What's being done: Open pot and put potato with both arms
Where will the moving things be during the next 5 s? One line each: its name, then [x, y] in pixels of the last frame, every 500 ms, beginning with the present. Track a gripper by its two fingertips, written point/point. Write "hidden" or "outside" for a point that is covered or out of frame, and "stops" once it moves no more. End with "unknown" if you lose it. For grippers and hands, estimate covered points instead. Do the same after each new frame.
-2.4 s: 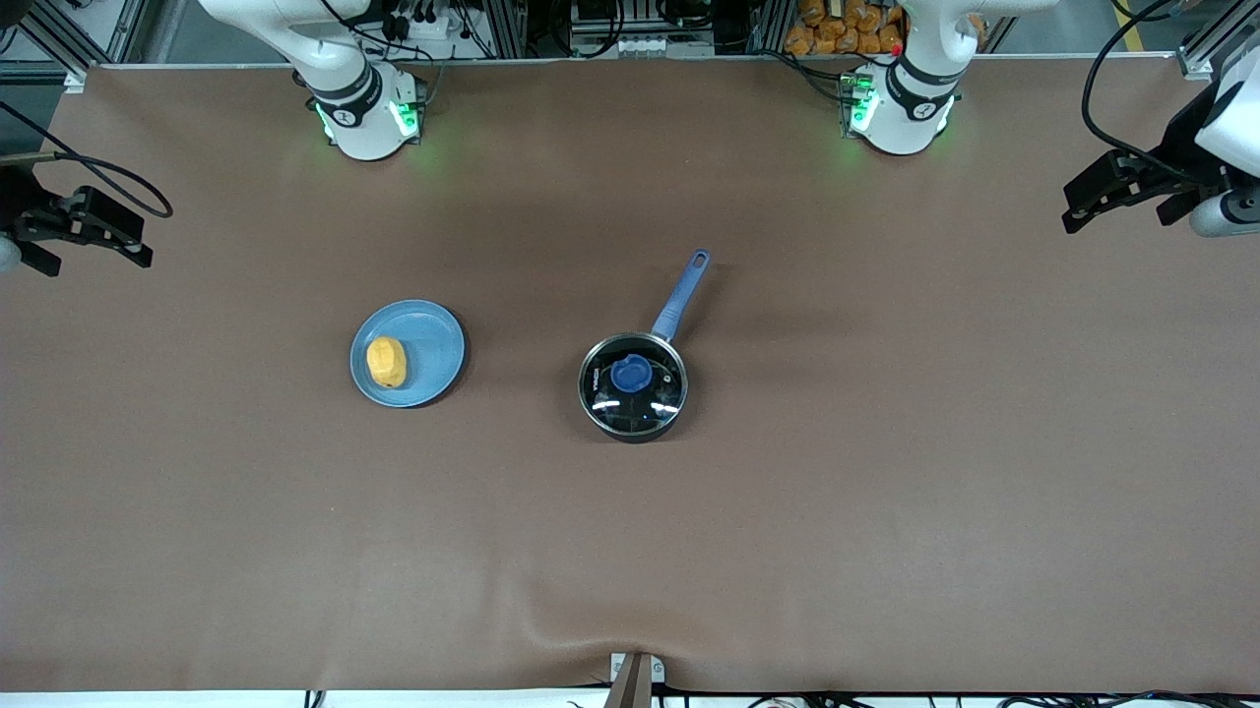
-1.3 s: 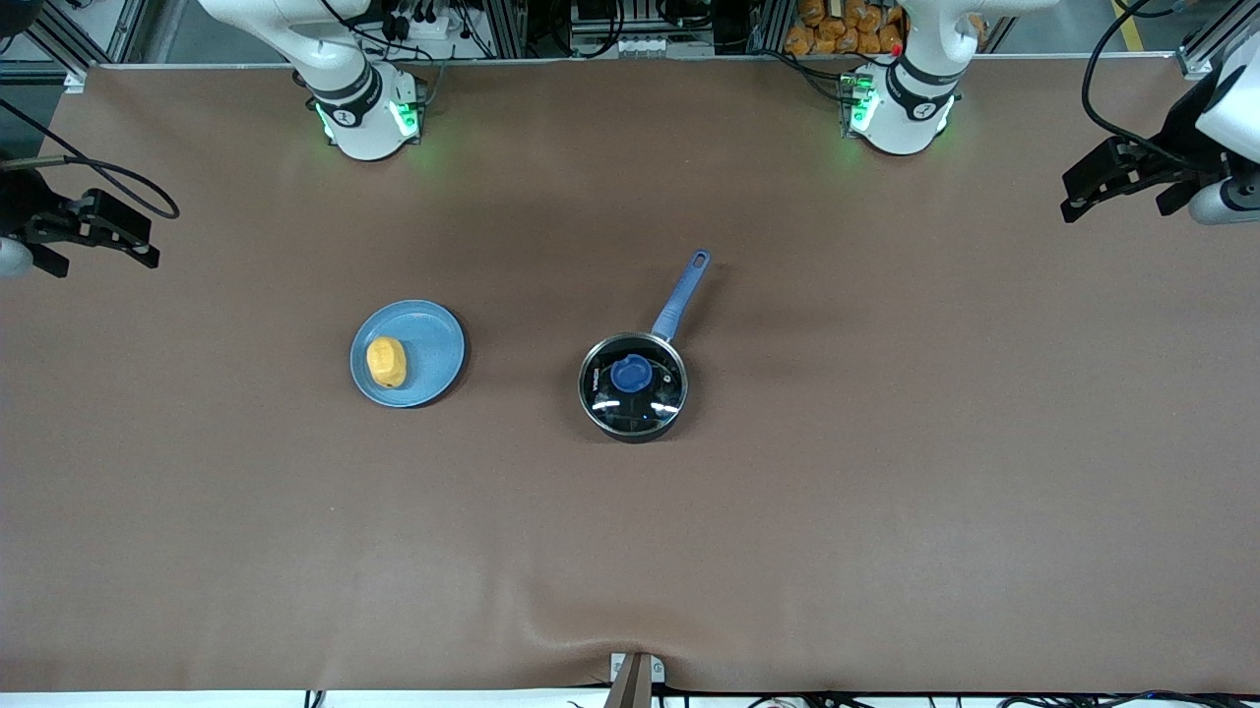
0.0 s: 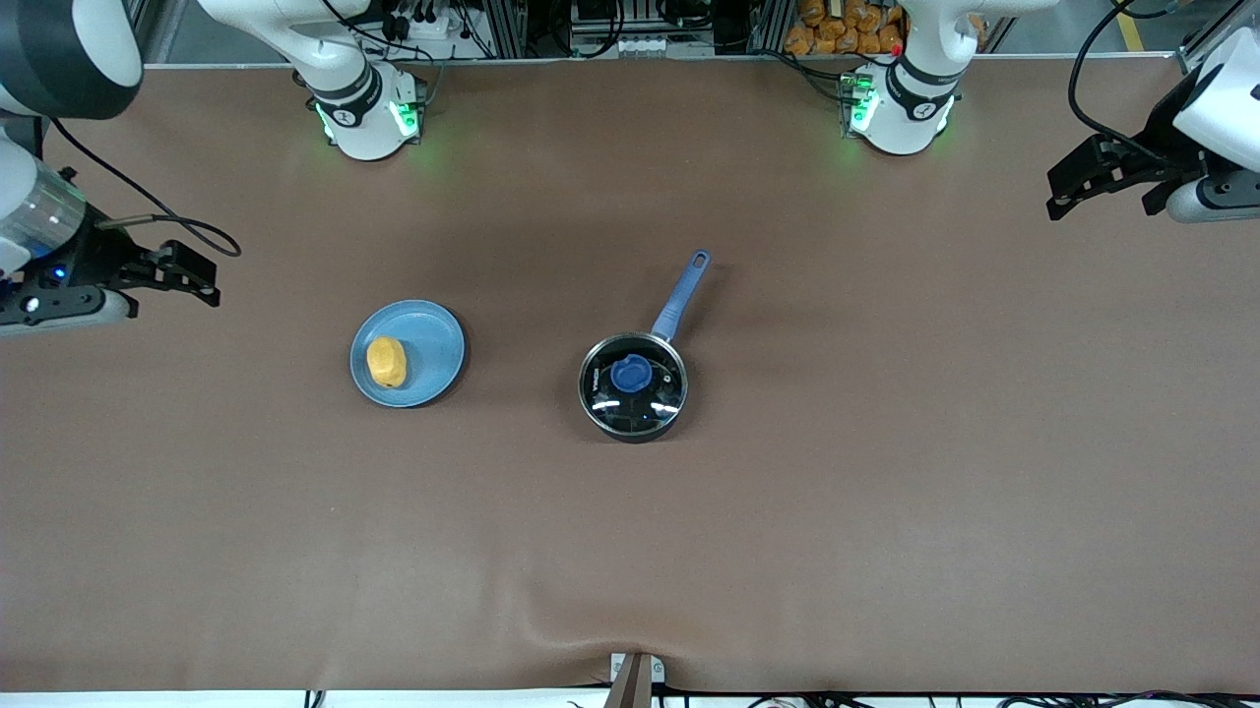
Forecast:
robot's left gripper: [1054, 214]/[1142, 207] [1057, 214]/[1144, 207] [1058, 214]/[1146, 207] [1058, 214]/[1146, 207] [1058, 214]/[1146, 207] [1057, 214]/[1145, 207] [1057, 214]/[1144, 207] [981, 242]/[1062, 237] [788, 294]/[858, 280] [688, 325]/[749, 304] [635, 361]/[689, 337]
robot's right gripper: [140, 310]/[215, 300] [189, 343]/[258, 332] [224, 354]/[289, 342] [187, 330]/[258, 317] [139, 293]/[216, 281] [141, 295]/[219, 282] [142, 295]/[219, 282] [142, 295]/[219, 282] [154, 305]/[229, 293] [226, 339]/[292, 326] [283, 354]/[342, 343]

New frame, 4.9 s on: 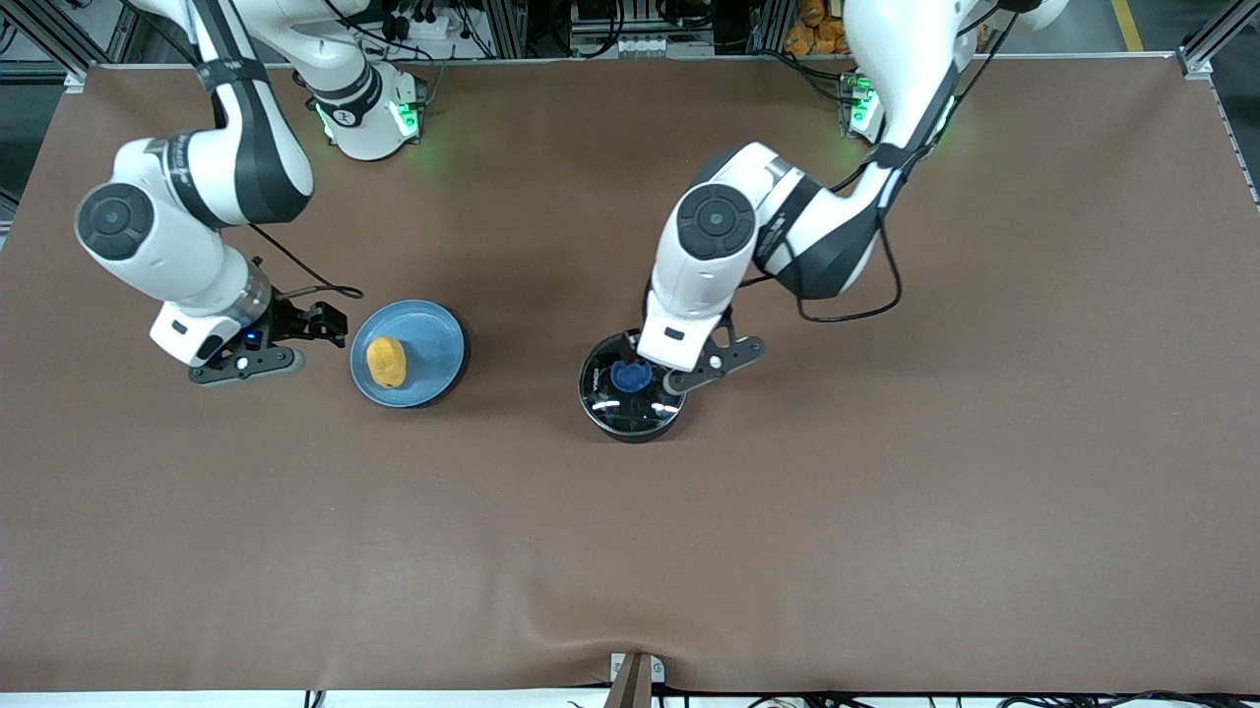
yellow potato: [386, 362] [386, 362] [387, 362] [388, 362] [388, 362] [385, 363] [375, 361] [348, 352] [398, 335] [459, 324] hidden
glass lid with blue knob: [632, 385] [632, 385] [632, 385] [632, 385] [632, 385] [632, 385] [637, 383] [642, 380] [712, 398] [816, 416] [909, 418]
robot's left gripper: [642, 359]/[696, 335] [612, 368]/[663, 343] [604, 380]/[655, 357] [603, 379]/[653, 356] [603, 381]/[653, 358] [607, 383]/[655, 361] [612, 381]/[644, 367] [609, 376]/[641, 361] [657, 389]/[693, 374] [806, 424]/[844, 410] [907, 421]/[942, 410]
robot's right gripper: [278, 354]/[338, 342] [315, 364]/[370, 354] [338, 371]/[390, 360] [348, 375]/[398, 363] [353, 374]/[402, 363] [368, 370]/[399, 364] [366, 369]/[396, 363] [328, 355]/[362, 348] [359, 338]/[396, 333] [514, 321]/[551, 320] [607, 339]/[640, 342]

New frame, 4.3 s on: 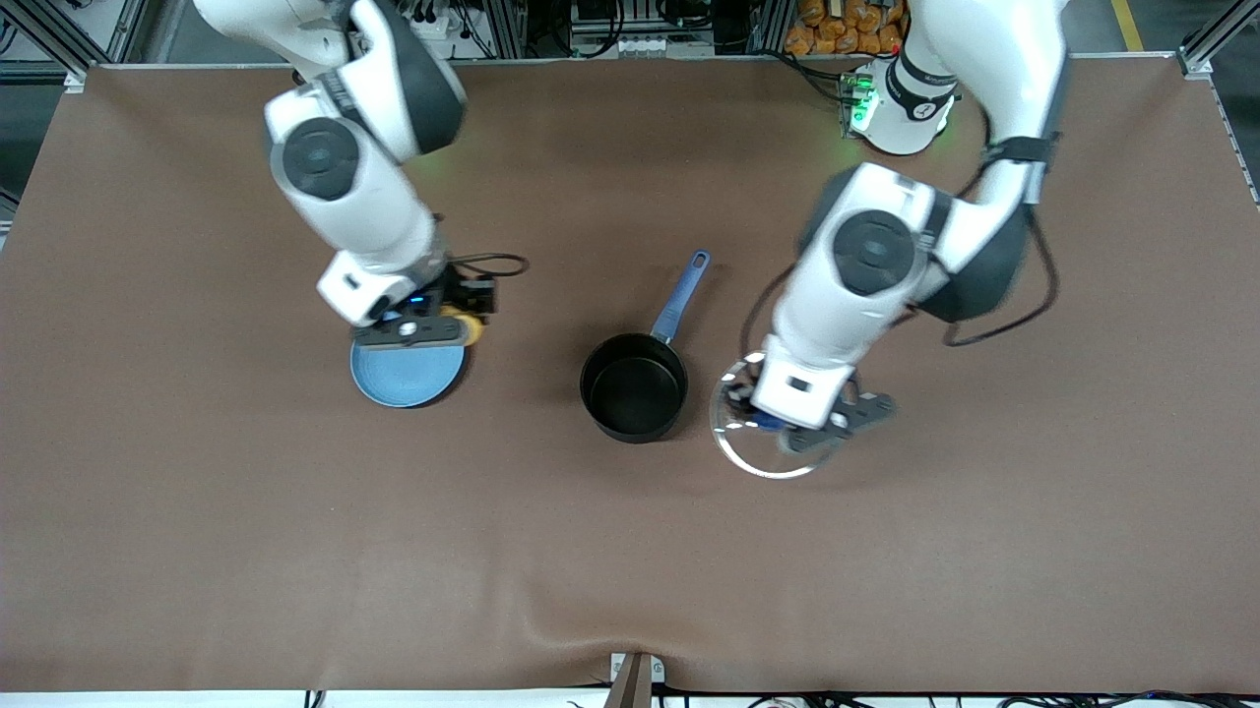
yellow potato: [459, 324] hidden hidden [622, 366] hidden hidden hidden hidden [630, 380] stops
glass lid with blue knob: [776, 415] [868, 417] [933, 418] [919, 413] [930, 410] [921, 419] stops
robot's left gripper: [744, 416]/[781, 401] [872, 422]/[909, 411] [916, 421]/[949, 412] [899, 413]/[929, 405] [921, 407]/[948, 401] [916, 416]/[960, 408] [932, 400]/[986, 394] [995, 319]/[1069, 316] [1009, 289]/[1088, 287] [1012, 263]/[1094, 260] [1019, 264]/[1101, 260]
robot's right gripper: [443, 322]/[480, 319] [578, 330]/[613, 332] [612, 355]/[645, 358] [604, 373]/[636, 377] [613, 378]/[644, 382] [609, 382]/[642, 386] [606, 382]/[645, 387] [602, 383]/[642, 388] [497, 330]/[550, 338] [269, 268]/[351, 263] [121, 249]/[205, 240]

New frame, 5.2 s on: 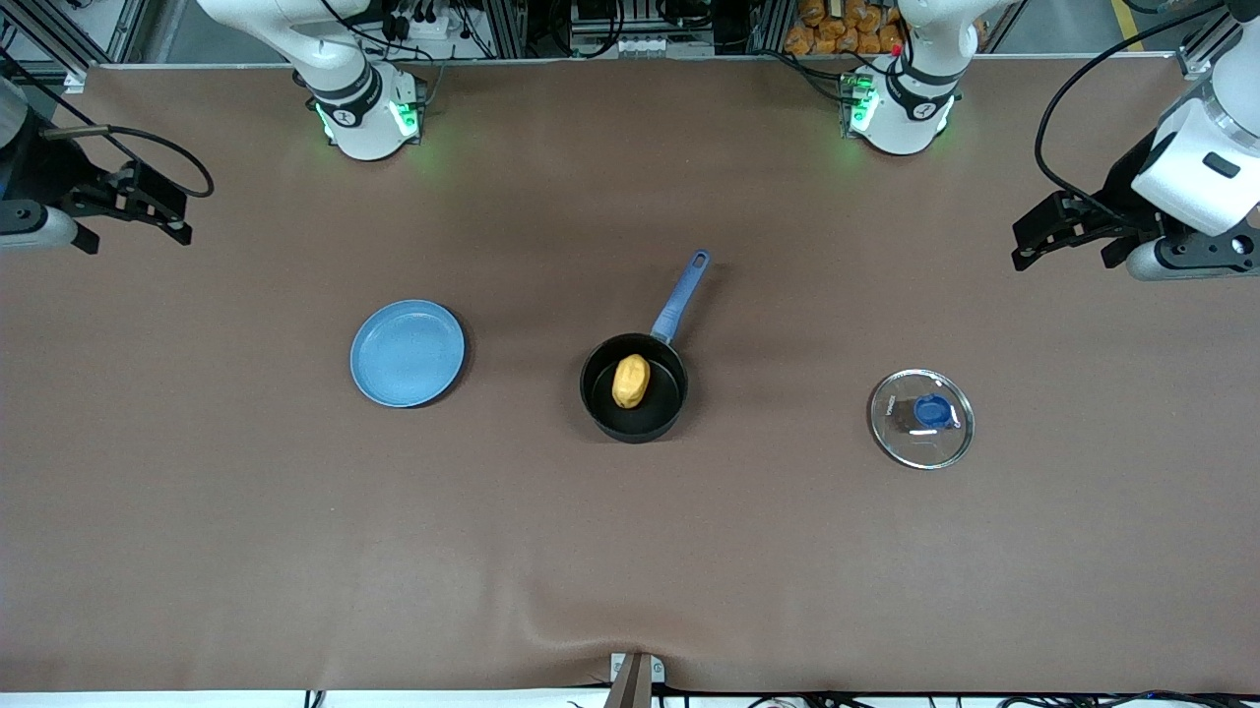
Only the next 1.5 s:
robot's left gripper: [1019, 264]/[1101, 260] [1020, 263]/[1102, 259] [1034, 237]/[1118, 231] [1036, 199]/[1119, 192]
robot's right gripper: [103, 247]/[188, 239] [80, 250]/[165, 240] [61, 239]/[148, 230] [55, 229]/[144, 219]

